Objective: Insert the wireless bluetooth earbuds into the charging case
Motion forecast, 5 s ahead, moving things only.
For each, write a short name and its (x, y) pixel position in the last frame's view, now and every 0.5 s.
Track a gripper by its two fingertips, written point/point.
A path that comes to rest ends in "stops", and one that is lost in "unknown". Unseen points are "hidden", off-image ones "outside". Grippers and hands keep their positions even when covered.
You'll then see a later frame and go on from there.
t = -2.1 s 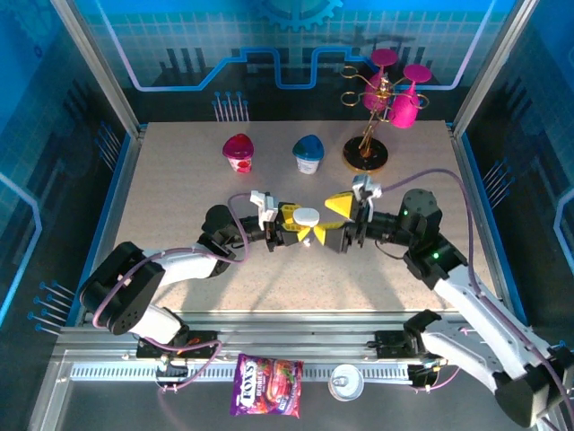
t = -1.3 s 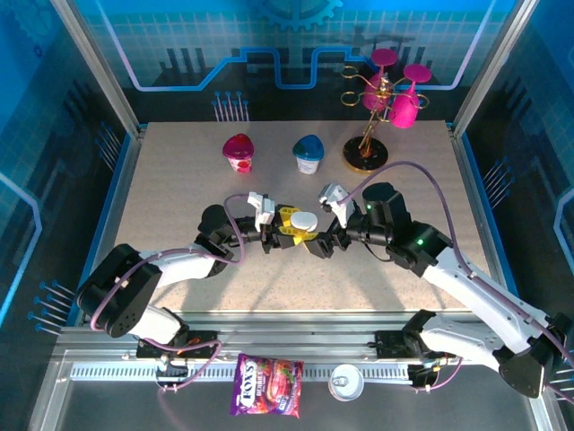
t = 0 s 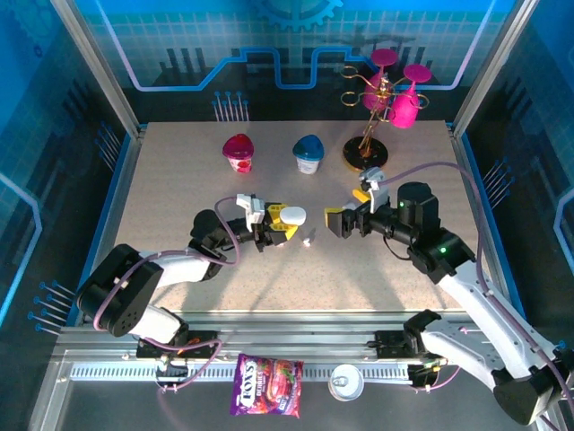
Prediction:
white charging case: (292, 217) (290, 216) (291, 218) (290, 218) (290, 217) (285, 212) (273, 202) (275, 209) (284, 221) (290, 225) (291, 228)
robot's left gripper: (294, 213)/(296, 224) (291, 212)/(294, 223) (292, 214)/(294, 225) (292, 215)/(294, 226) (291, 215)/(294, 225) (291, 215)/(293, 225) (262, 191)/(269, 199) (274, 206)/(278, 215) (288, 218)/(289, 229) (293, 224)/(294, 235) (294, 227)/(293, 238)
robot's right gripper: (328, 210)/(353, 193) (318, 226)/(338, 209) (300, 222)/(319, 201) (295, 224)/(314, 202) (296, 216)/(318, 196) (303, 203)/(327, 187) (314, 199)/(339, 185) (298, 213)/(317, 192) (290, 214)/(306, 189) (292, 217)/(308, 190) (290, 231)/(300, 201)

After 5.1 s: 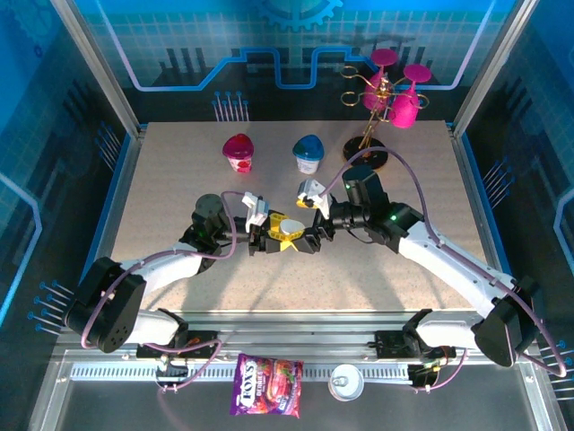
white charging case: (291, 228) (291, 226) (292, 226) (293, 225) (293, 223) (294, 219) (294, 218) (295, 219) (295, 219) (296, 218) (291, 215)
robot's left gripper: (294, 227)/(293, 238) (294, 225)/(293, 236) (294, 228)/(294, 238) (296, 225)/(295, 236) (296, 224)/(295, 238) (294, 212)/(295, 236) (294, 216)/(294, 233) (295, 218)/(294, 235) (296, 219)/(295, 231) (296, 220)/(296, 230) (291, 214)/(292, 224)
robot's right gripper: (289, 237)/(298, 206) (293, 225)/(305, 201) (298, 217)/(306, 200) (300, 220)/(302, 216) (301, 218)/(302, 217) (303, 210)/(303, 209) (301, 210)/(302, 209) (302, 211)/(303, 209) (303, 212)/(303, 210) (300, 216)/(306, 202) (310, 213)/(322, 193)

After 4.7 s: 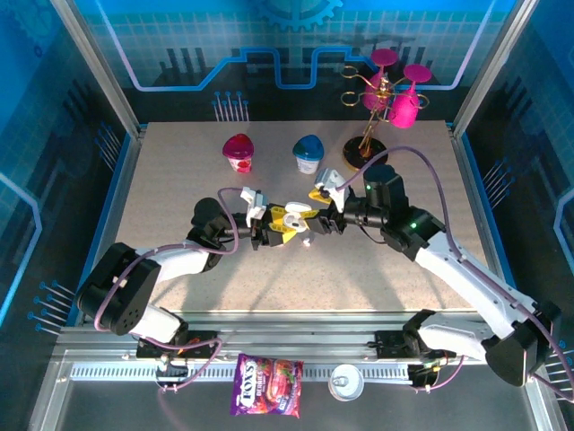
white charging case: (296, 218) (288, 214) (280, 210) stops
white earbud: (307, 242) (307, 242) (307, 242) (307, 242) (308, 243) (311, 246) (316, 247) (321, 248) (321, 248) (324, 248) (333, 246)
robot's left gripper: (296, 219)/(296, 229) (287, 211)/(288, 221) (279, 209)/(281, 219) stops
robot's right gripper: (302, 214)/(310, 197) (324, 206)/(339, 190) (328, 214)/(348, 215) (308, 226)/(319, 226) (305, 235)/(314, 233) (307, 241)/(316, 239) (308, 244)/(321, 240) (318, 246)/(333, 240) (312, 245)/(330, 239) (320, 246)/(336, 240) (333, 244)/(349, 239)

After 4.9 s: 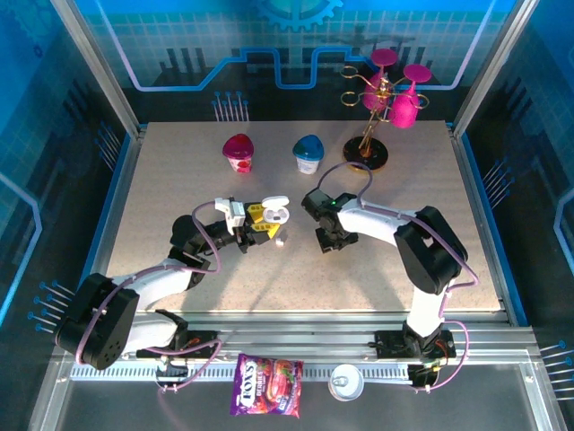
white earbud: (333, 247) (332, 243) (332, 243) (332, 247) (331, 249) (332, 251) (333, 254) (333, 259) (330, 261) stops
robot's right gripper: (330, 245)/(346, 240) (332, 239)/(343, 237) (325, 238)/(334, 236) (315, 244)/(324, 242) (318, 237)/(328, 235) (319, 247)/(329, 245) (321, 251)/(332, 249) (327, 258)/(337, 256) (326, 260)/(334, 259) stops

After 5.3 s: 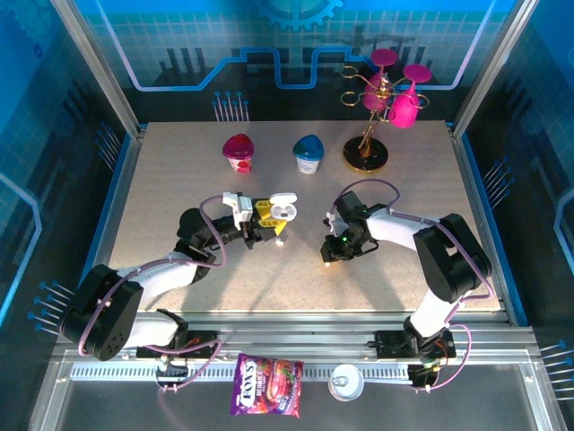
white charging case: (283, 208) (284, 209) (284, 210) (285, 210) (285, 210) (290, 209) (297, 209) (305, 208) (314, 208) stops
robot's left gripper: (282, 208)/(285, 219) (283, 208)/(286, 219) (284, 209)/(287, 220) (284, 210)/(287, 220) (284, 210)/(287, 221) (288, 210)/(290, 220) (295, 211)/(297, 221) (303, 207)/(308, 217) (311, 208)/(317, 217) stops
robot's right gripper: (325, 260)/(330, 260) (325, 259)/(330, 259) (325, 257)/(331, 257) (325, 258)/(331, 258) (326, 257)/(330, 257) (346, 237)/(351, 237) (356, 230)/(362, 230) (336, 218)/(341, 217) (313, 210)/(318, 209) stops

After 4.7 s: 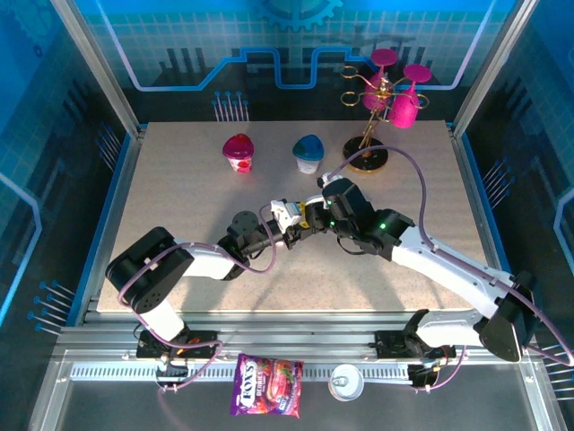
white charging case: (317, 207) (317, 207) (317, 207) (316, 206) (300, 198) (284, 193) (275, 195) (275, 201) stops
white earbud: hidden hidden hidden hidden (304, 201) (289, 195) (281, 196) hidden hidden hidden hidden
robot's left gripper: (313, 209)/(318, 219) (312, 209)/(318, 218) (312, 208)/(318, 218) (312, 207)/(318, 216) (292, 197)/(299, 206) (281, 193)/(288, 203) (271, 194)/(278, 205) stops
robot's right gripper: (309, 210)/(314, 210) (310, 210)/(315, 209) (307, 211)/(315, 210) (308, 208)/(325, 205) (335, 215)/(351, 216) (306, 227)/(317, 227) (277, 229)/(286, 227) (275, 238)/(282, 236) (277, 240)/(282, 237) (290, 240)/(308, 234) (295, 231)/(314, 209)

